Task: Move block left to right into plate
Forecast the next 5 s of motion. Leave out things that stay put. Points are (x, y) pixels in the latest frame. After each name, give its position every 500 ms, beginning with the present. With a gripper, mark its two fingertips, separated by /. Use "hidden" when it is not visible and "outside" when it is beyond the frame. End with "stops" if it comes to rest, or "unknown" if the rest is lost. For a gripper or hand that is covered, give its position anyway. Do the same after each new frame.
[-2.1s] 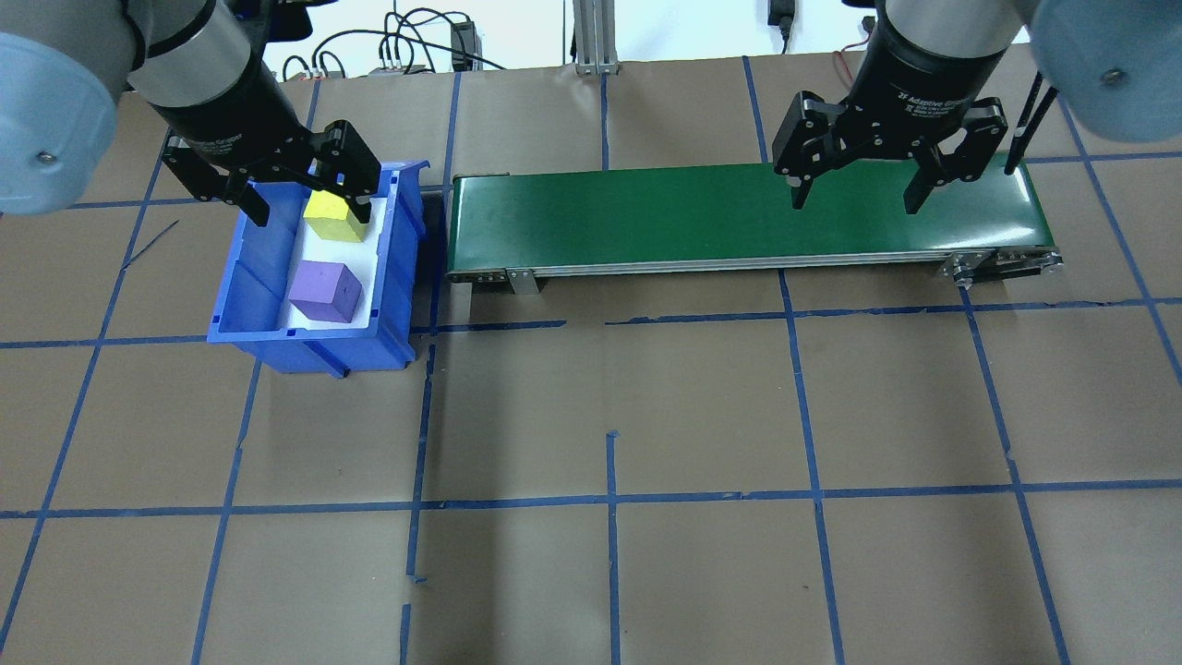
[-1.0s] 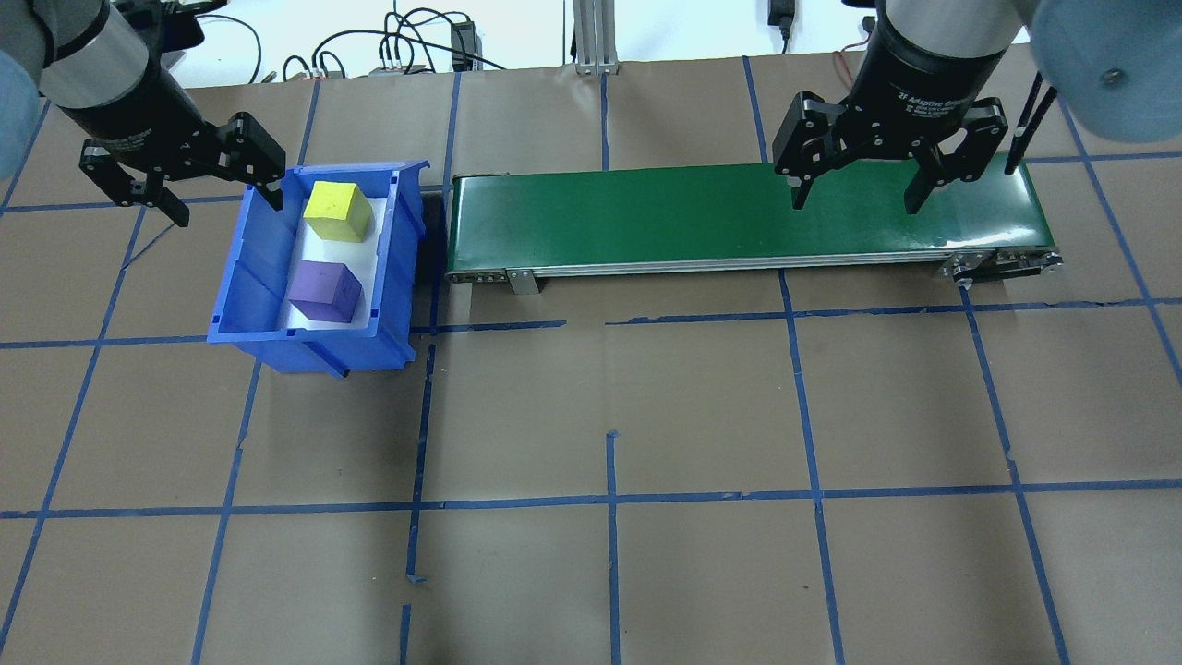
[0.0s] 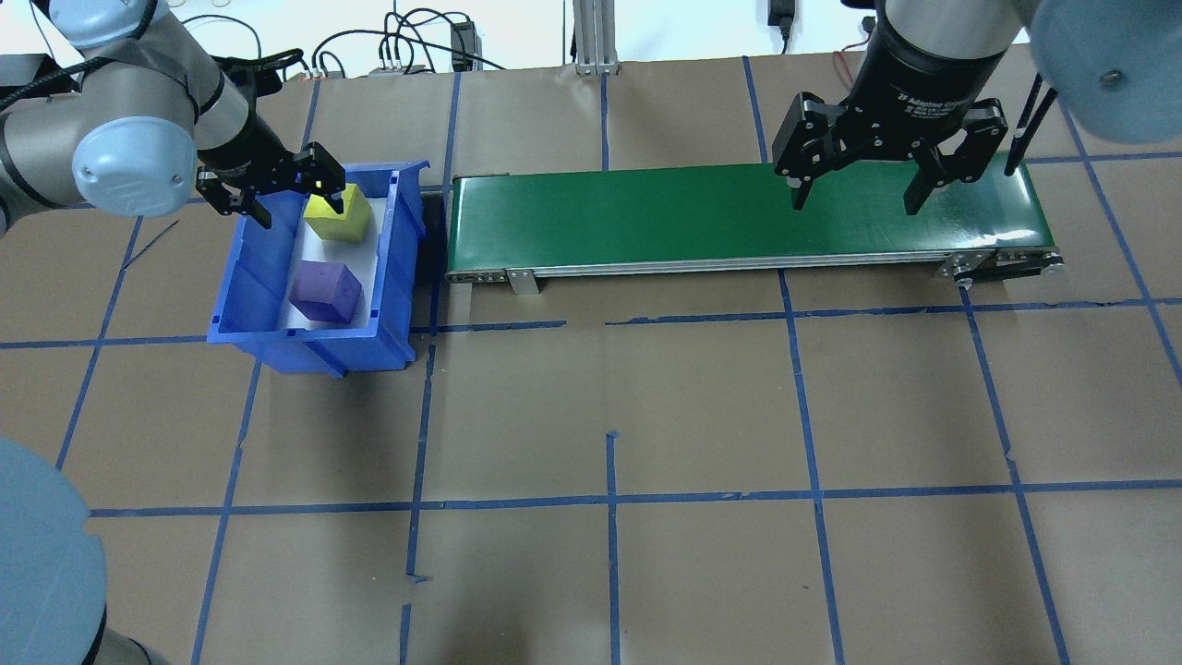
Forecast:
purple block: (325, 290) (325, 290) (325, 290) (325, 290) (325, 290) (325, 290) (325, 290) (325, 289) (299, 238) (285, 160) (425, 169)
robot's left gripper: (268, 217)/(335, 205) (281, 225)/(346, 212) (282, 225)/(347, 211) (283, 227)/(349, 213) (288, 241)/(352, 228) (294, 256)/(358, 249) (296, 266)/(351, 265) (323, 283)/(338, 283) (298, 235)/(315, 234) (277, 147)/(295, 145) (417, 158)/(434, 155)

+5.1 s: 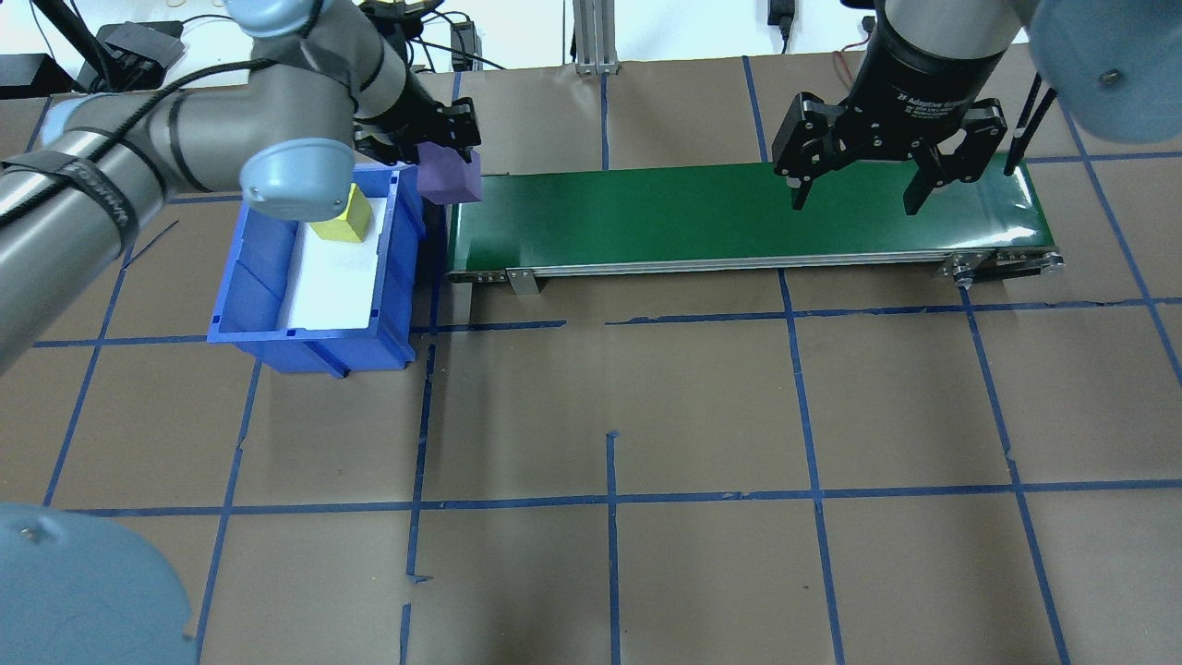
purple block: (449, 172) (496, 194) (523, 202) (548, 202) (572, 201) (595, 201) (618, 199) (642, 199) (666, 197) (689, 196) (713, 195)
yellow block: (338, 211) (338, 211) (338, 211) (338, 211) (338, 211) (338, 211) (338, 211) (338, 211) (337, 210) (330, 195) (335, 144)
robot's left gripper: (438, 163)/(455, 159) (465, 190)/(527, 171) (461, 183)/(524, 164) (376, 142)/(442, 135) (303, 142)/(368, 144) (305, 174)/(367, 176) (310, 182)/(369, 190) (306, 185)/(365, 193) (332, 201)/(354, 204) (323, 186)/(342, 188) (313, 126)/(335, 127)
robot's right gripper: (799, 201)/(904, 206) (799, 201)/(905, 206) (804, 204)/(907, 208) (805, 205)/(909, 209) (804, 198)/(909, 201) (823, 132)/(924, 136) (880, 109)/(970, 112) (931, 137)/(1000, 141) (927, 166)/(983, 172) (911, 167)/(963, 176) (910, 168)/(961, 177)

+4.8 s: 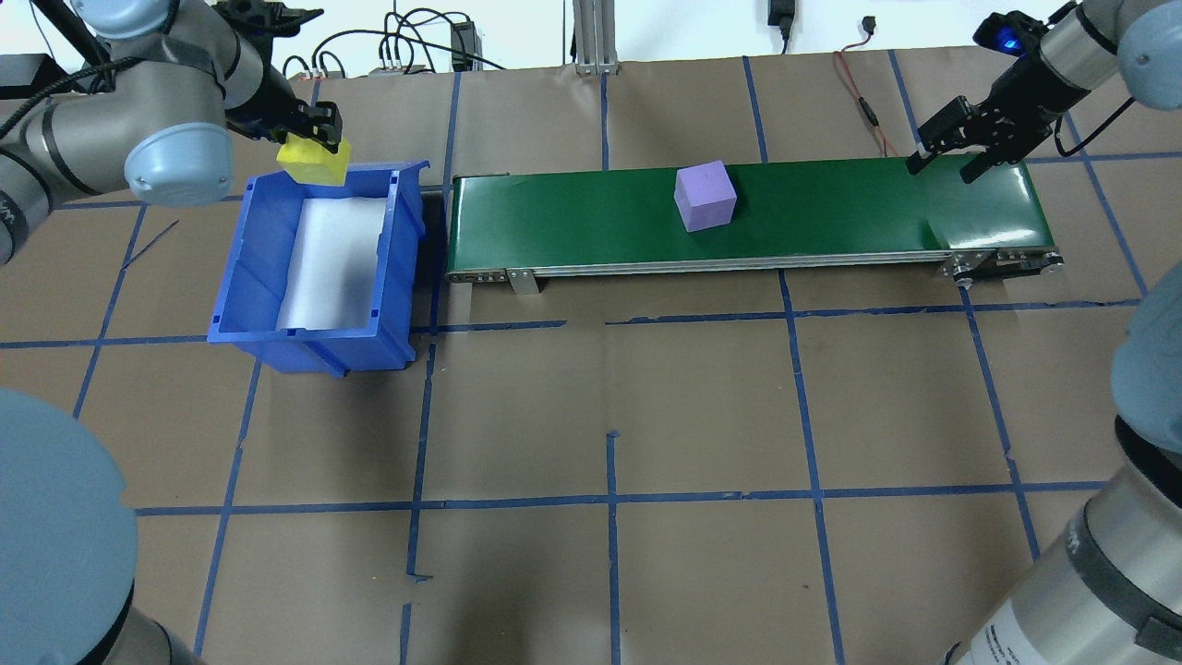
purple block: (706, 196) (726, 194) (750, 194) (773, 193) (796, 192) (821, 191) (846, 189) (870, 188) (895, 188) (914, 190) (947, 185)
yellow block: (314, 155) (374, 137) (457, 168) (475, 185) (484, 193) (501, 193) (525, 191) (549, 190) (574, 190) (597, 189) (622, 188)
robot's left gripper: (307, 146)/(328, 147) (372, 121)/(395, 121) (452, 161)/(474, 159) (470, 180)/(493, 177) (445, 181)/(508, 175) (413, 165)/(482, 157) (299, 184)/(386, 171) (245, 223)/(342, 206) (242, 233)/(340, 216) stops
robot's right gripper: (910, 168)/(961, 177) (910, 168)/(961, 176) (911, 168)/(961, 176) (911, 168)/(961, 175) (912, 167)/(962, 175) (912, 166)/(962, 173) (906, 167)/(956, 173) (888, 168)/(939, 174) (876, 173)/(927, 178) (880, 199)/(916, 198) (926, 203)/(933, 202)

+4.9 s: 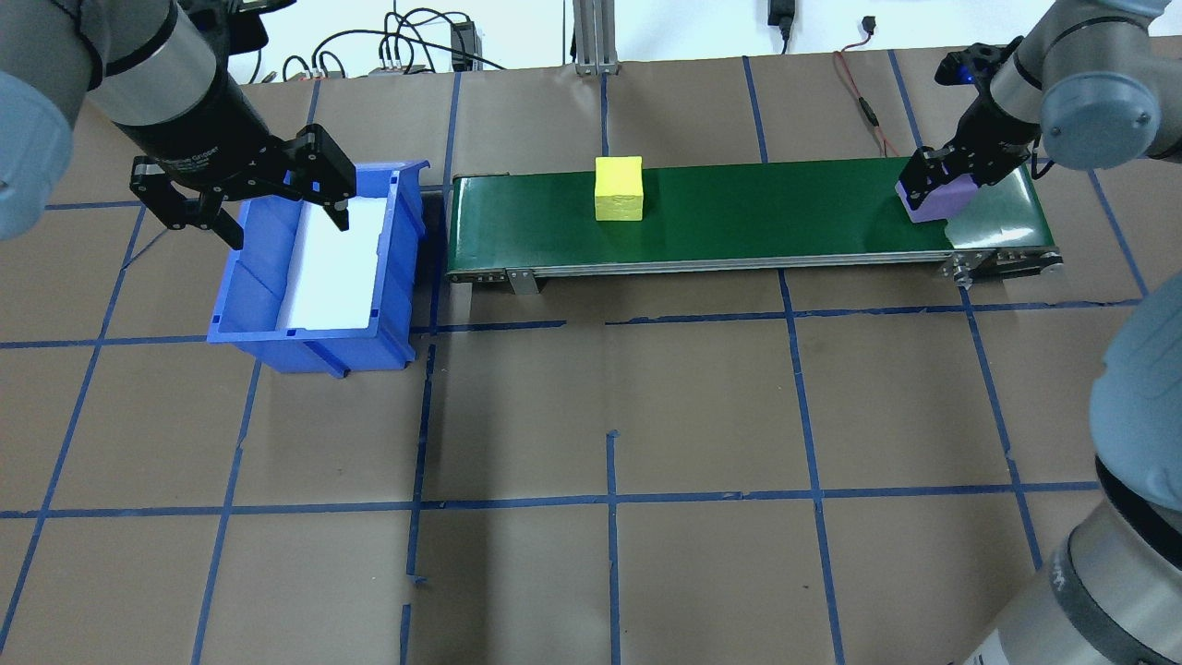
purple block: (936, 188) (1008, 168) hidden hidden hidden hidden hidden hidden hidden hidden hidden
yellow block: (619, 188) (643, 187) (666, 187) (690, 185) (715, 185) (739, 183) (762, 183) (787, 181) (811, 180) (835, 179) (859, 179)
robot's left gripper: (243, 240)/(341, 224) (246, 242)/(343, 225) (285, 239)/(315, 235) (294, 237)/(307, 235) (243, 237)/(340, 222) (242, 237)/(340, 223) (247, 238)/(336, 225) (298, 238)/(304, 238) (272, 238)/(328, 229) (244, 239)/(341, 222) (245, 241)/(341, 224)
robot's right gripper: (920, 206)/(928, 205) (1027, 188)/(1037, 187) outside outside outside outside (1078, 204)/(1138, 203) (966, 176)/(1024, 181) (938, 173)/(997, 181) (915, 169)/(973, 177) (885, 165)/(943, 172)

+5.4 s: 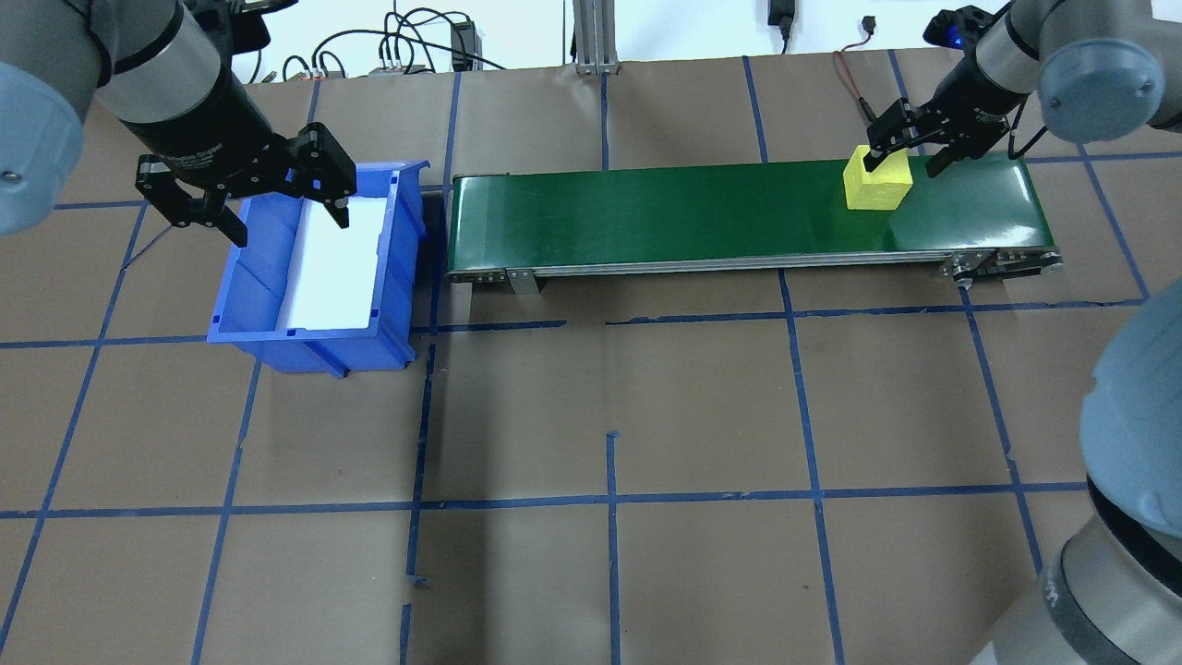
yellow block: (877, 177) (901, 177) (936, 177) (1053, 193) hidden hidden hidden hidden hidden hidden hidden
robot's left gripper: (292, 239)/(310, 236) (292, 234)/(310, 230) (270, 215)/(331, 204) (243, 213)/(339, 198) (238, 211)/(334, 196) (230, 198)/(328, 183) (236, 205)/(335, 191) (242, 205)/(340, 192) (241, 207)/(339, 194) (240, 208)/(339, 195) (254, 211)/(331, 201)
robot's right gripper: (868, 165)/(925, 172) (873, 171)/(910, 176) (913, 185)/(930, 186) (1023, 192)/(1041, 192) outside outside outside outside outside outside (1108, 239)/outside

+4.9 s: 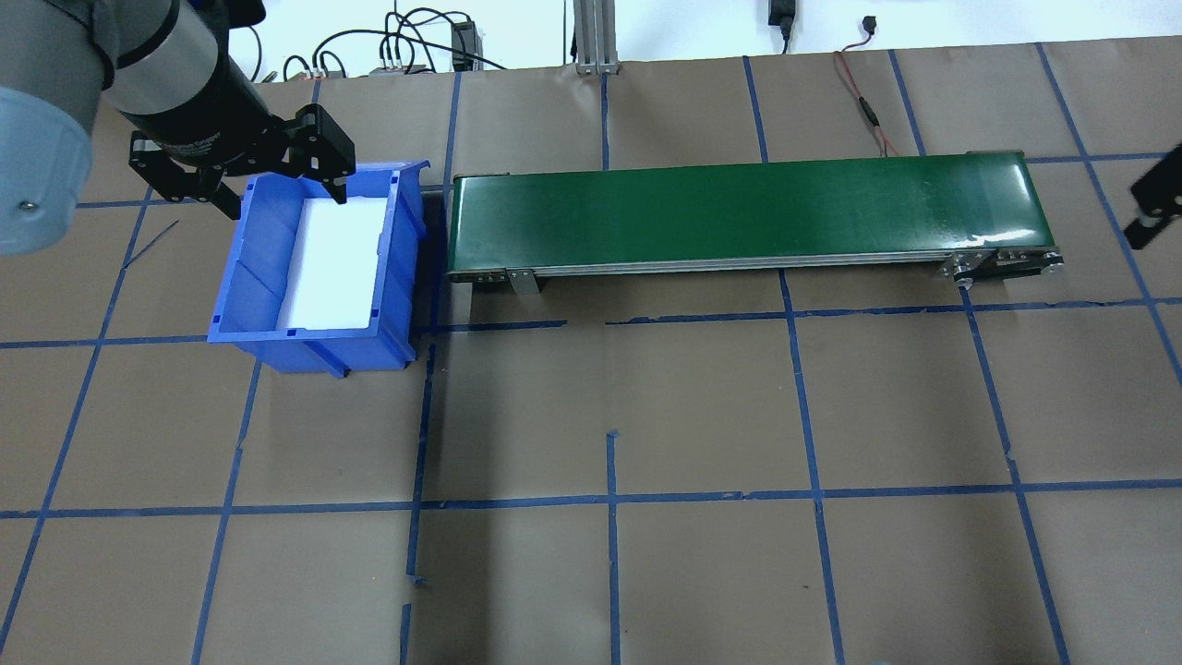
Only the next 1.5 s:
robot's left gripper: (246, 210)/(336, 198) (270, 209)/(317, 202) (237, 208)/(335, 193) (239, 209)/(336, 194)
robot's right gripper: (1142, 245)/outside (880, 219)/(986, 222) (817, 197)/(916, 200) (801, 194)/(903, 201)

